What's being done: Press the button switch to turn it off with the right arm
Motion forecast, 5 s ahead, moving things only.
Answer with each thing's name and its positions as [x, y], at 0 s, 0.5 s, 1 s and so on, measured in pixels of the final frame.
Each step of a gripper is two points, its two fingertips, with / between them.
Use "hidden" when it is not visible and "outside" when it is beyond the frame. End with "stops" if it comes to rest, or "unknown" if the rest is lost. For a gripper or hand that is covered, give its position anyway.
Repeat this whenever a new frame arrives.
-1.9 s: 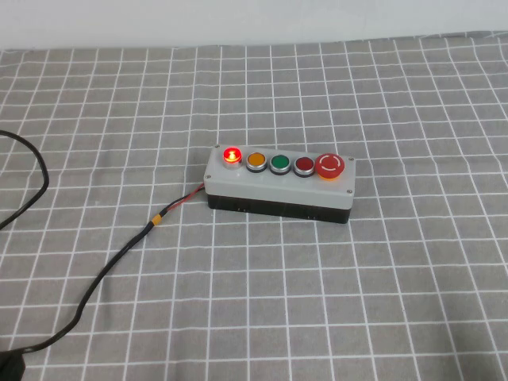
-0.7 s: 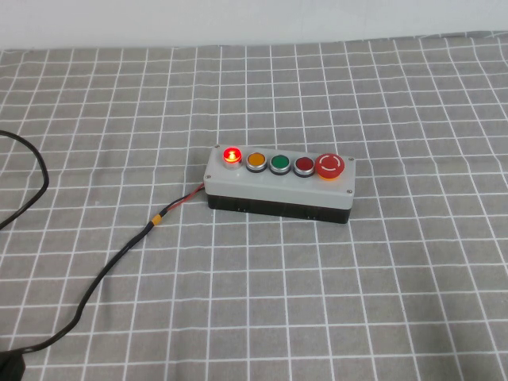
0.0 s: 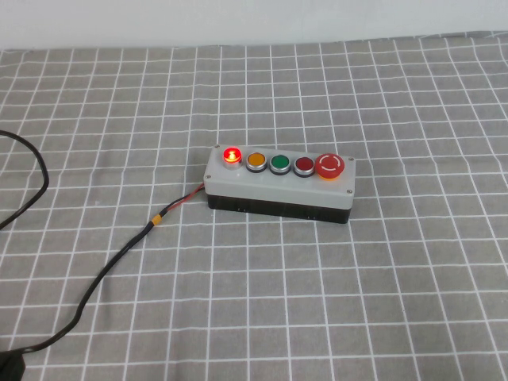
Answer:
robot's right gripper: outside outside outside outside outside [495, 90]/[495, 90] [328, 143]/[328, 143] [297, 143]/[297, 143] [279, 134]/[279, 134] [220, 138]/[220, 138] [226, 144]/[226, 144]

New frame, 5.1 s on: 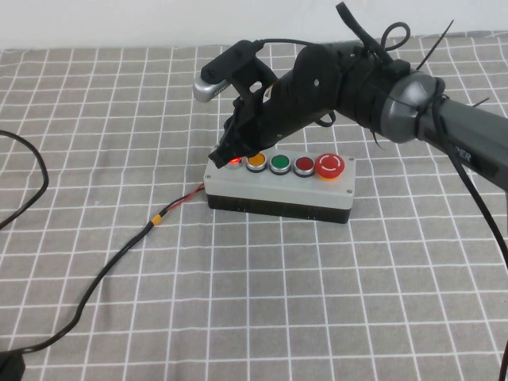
robot's right gripper: [227, 144]/[227, 144] [228, 150]/[228, 150] [225, 149]/[225, 149] [273, 36]/[273, 36] [407, 86]/[407, 86] outside outside outside outside outside outside

